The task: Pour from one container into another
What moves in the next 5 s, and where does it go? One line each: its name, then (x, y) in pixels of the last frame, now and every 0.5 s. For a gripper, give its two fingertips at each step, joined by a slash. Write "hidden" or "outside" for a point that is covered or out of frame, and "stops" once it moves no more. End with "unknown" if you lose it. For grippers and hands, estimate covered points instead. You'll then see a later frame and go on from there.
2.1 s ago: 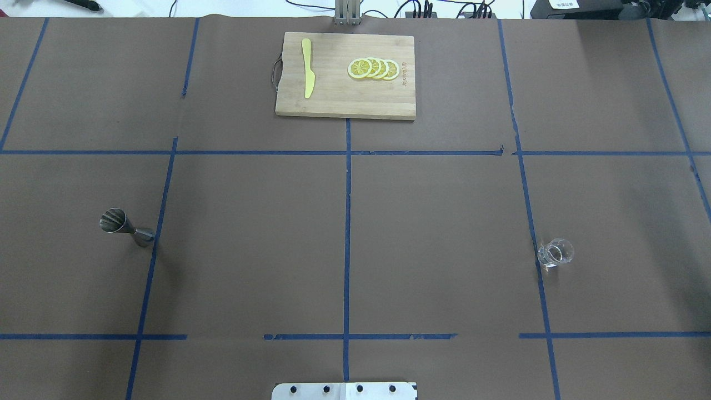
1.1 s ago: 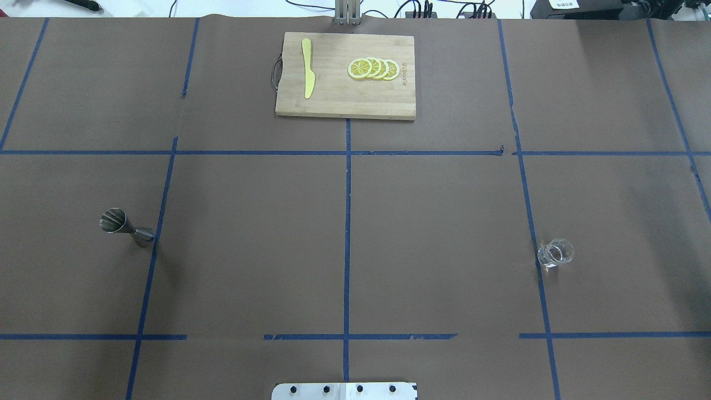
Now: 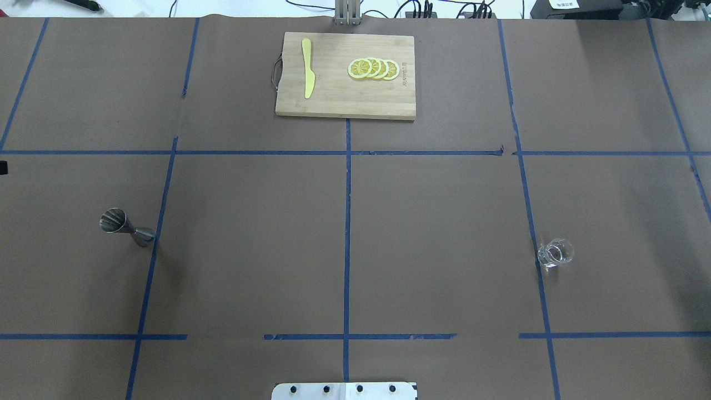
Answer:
robot's left gripper: outside/(6, 164) (20, 164)/(57, 170) (52, 196)/(91, 198) (68, 219)/(103, 220) (68, 222)/(109, 224) (86, 221)/(127, 224) (101, 221)/(142, 224) (109, 222)/(149, 226) (122, 226)/(158, 229) (124, 226)/(155, 229) (123, 223)/(151, 226)

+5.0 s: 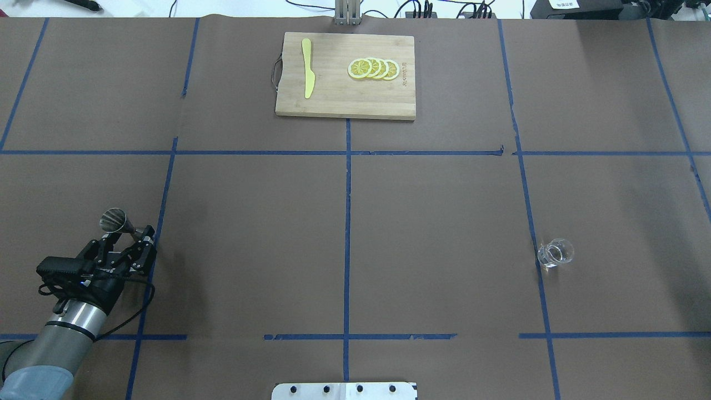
steel jigger: (127, 228) (126, 227) (125, 225) (125, 216) (148, 206) (202, 207) (250, 206) (298, 205) (334, 204) stops
robot's left gripper: (123, 223)/(151, 226) (123, 222)/(150, 224) (131, 220)/(141, 221) (131, 211)/(140, 211) (150, 198)/(159, 200) (225, 198)/(234, 203) (278, 197)/(286, 203) (329, 203)/(336, 210) (336, 202)/(343, 209) stops
robot's right gripper: outside outside outside outside outside outside outside (649, 183)/(679, 175) (579, 212)/(615, 208) (562, 222)/(601, 225) (552, 247)/(596, 244)

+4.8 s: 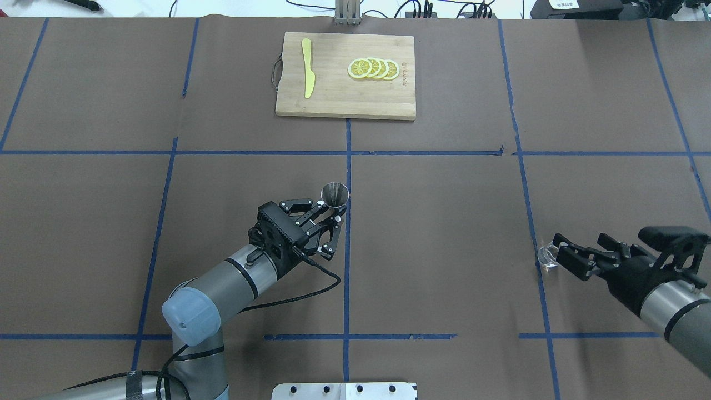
robot's right gripper: (556, 237)/(598, 237) (550, 261)/(596, 256) (542, 267)/(586, 261) (534, 269)/(575, 264) (536, 264)/(577, 260) (539, 257)/(579, 254) (534, 251)/(574, 249) (534, 250)/(574, 248) (531, 250)/(571, 248) stops

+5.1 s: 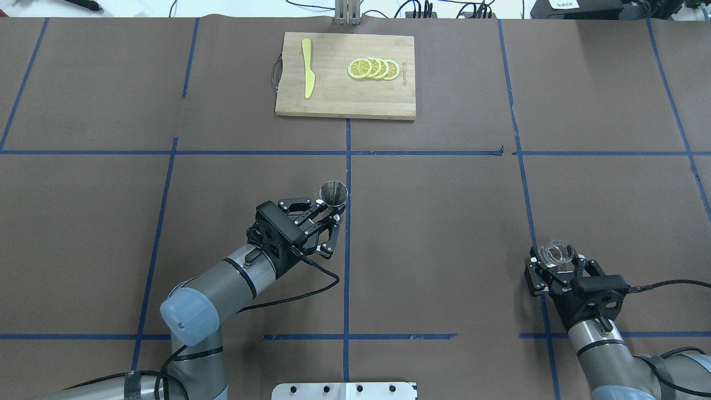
steel jigger: (333, 201) (333, 201) (333, 201) (334, 200) (335, 200) (337, 200) (341, 203) (344, 205) stops
clear glass measuring cup: (555, 254) (554, 254) (553, 253) (528, 243) (496, 230) (464, 216) (434, 201) (411, 191) (399, 184) (393, 180) (384, 178)
robot's left gripper: (336, 199)/(343, 206) (336, 199)/(343, 206) (336, 200)/(343, 207) (336, 200)/(343, 207) (338, 200)/(345, 207) (338, 197)/(346, 205) (344, 203)/(350, 211) (347, 207)/(354, 215) stops
robot's right gripper: (532, 249)/(567, 247) (536, 247)/(563, 246) (537, 247)/(559, 245) (528, 240)/(551, 238) (490, 227)/(514, 224) (438, 207)/(463, 203) (409, 193)/(436, 187) (389, 187)/(417, 181) (376, 174)/(404, 167) (375, 173)/(402, 162) (368, 175)/(394, 162)

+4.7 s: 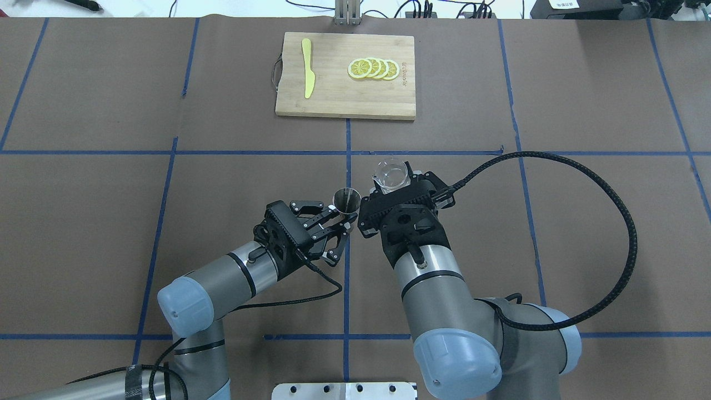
clear glass measuring cup: (390, 178) (380, 178) (370, 179) (370, 180) (368, 180) (365, 180) (364, 180) (364, 179) (365, 177) stops
robot's right gripper: (373, 174)/(400, 162) (362, 175)/(388, 161) (357, 177)/(383, 162) (360, 180)/(383, 163) (360, 181)/(382, 162) (359, 180)/(379, 161) (357, 180)/(376, 159) (358, 178)/(376, 157) (362, 177)/(378, 155) (366, 176)/(380, 154) (371, 173)/(383, 150)

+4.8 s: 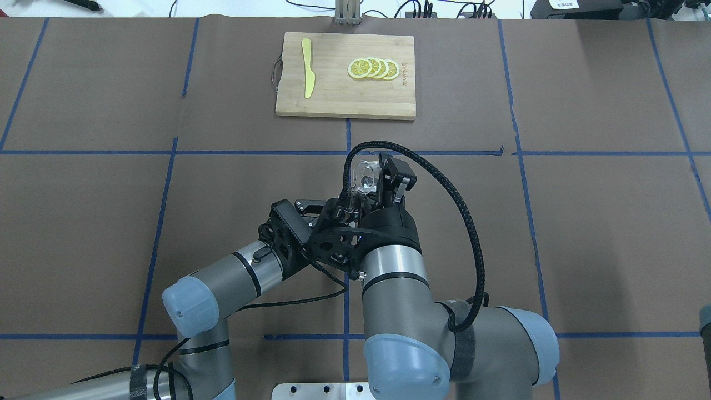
steel jigger: (351, 206) (351, 206) (351, 206) (351, 206) (350, 206) (350, 206) hidden (349, 201) (331, 194) (257, 192) (163, 191)
clear glass measuring cup: (369, 176) (371, 175) (373, 174) (374, 173) (373, 173) (369, 172) (365, 173) (376, 171) (413, 178) (446, 185) (476, 190)
robot's left gripper: (354, 206)/(360, 214) (354, 206)/(360, 214) (354, 206)/(360, 214) (353, 206)/(360, 214) (352, 207)/(359, 215) (352, 207)/(359, 215) (353, 206)/(359, 214) (352, 201)/(359, 209) (332, 190)/(339, 198) (272, 184)/(280, 190) (176, 183)/(184, 188)
robot's right gripper: (369, 175)/(381, 152) (375, 172)/(385, 149) (376, 171)/(385, 147) (376, 170)/(384, 146) (375, 170)/(383, 146) (370, 171)/(381, 147) (361, 172)/(378, 150) (371, 167)/(395, 149) (403, 173)/(431, 161) (448, 180)/(476, 171) (465, 183)/(492, 177)

